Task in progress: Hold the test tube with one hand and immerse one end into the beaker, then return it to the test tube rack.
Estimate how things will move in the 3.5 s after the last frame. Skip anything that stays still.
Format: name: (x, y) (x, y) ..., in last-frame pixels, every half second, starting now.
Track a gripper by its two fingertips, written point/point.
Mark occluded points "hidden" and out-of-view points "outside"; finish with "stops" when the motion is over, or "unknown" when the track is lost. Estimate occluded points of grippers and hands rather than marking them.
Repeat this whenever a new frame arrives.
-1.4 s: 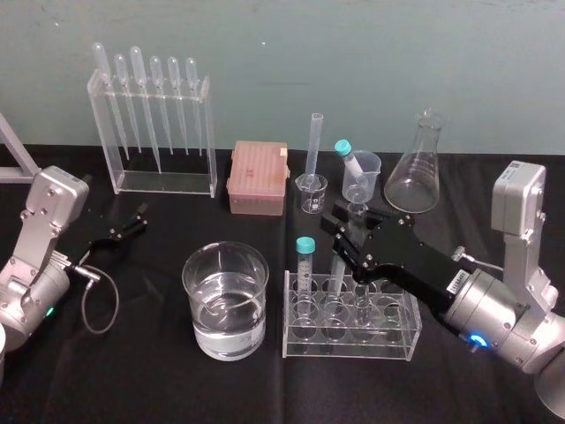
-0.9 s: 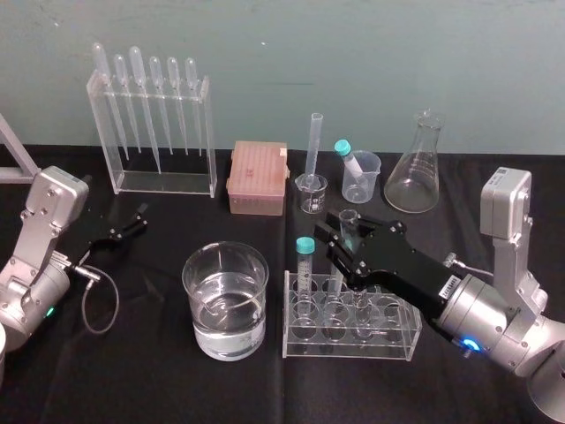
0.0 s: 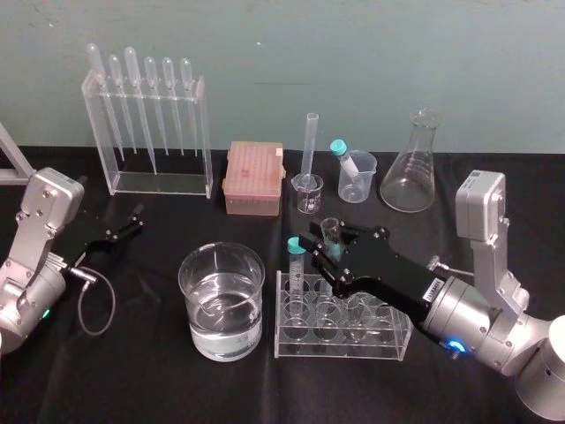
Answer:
robot's right gripper: (300, 233)/(308, 224) (298, 236)/(307, 228) (292, 239)/(309, 222) (283, 248)/(318, 213) (278, 228)/(319, 185) (421, 194)/(483, 166) (474, 277)/(528, 268) (473, 279)/(528, 269)

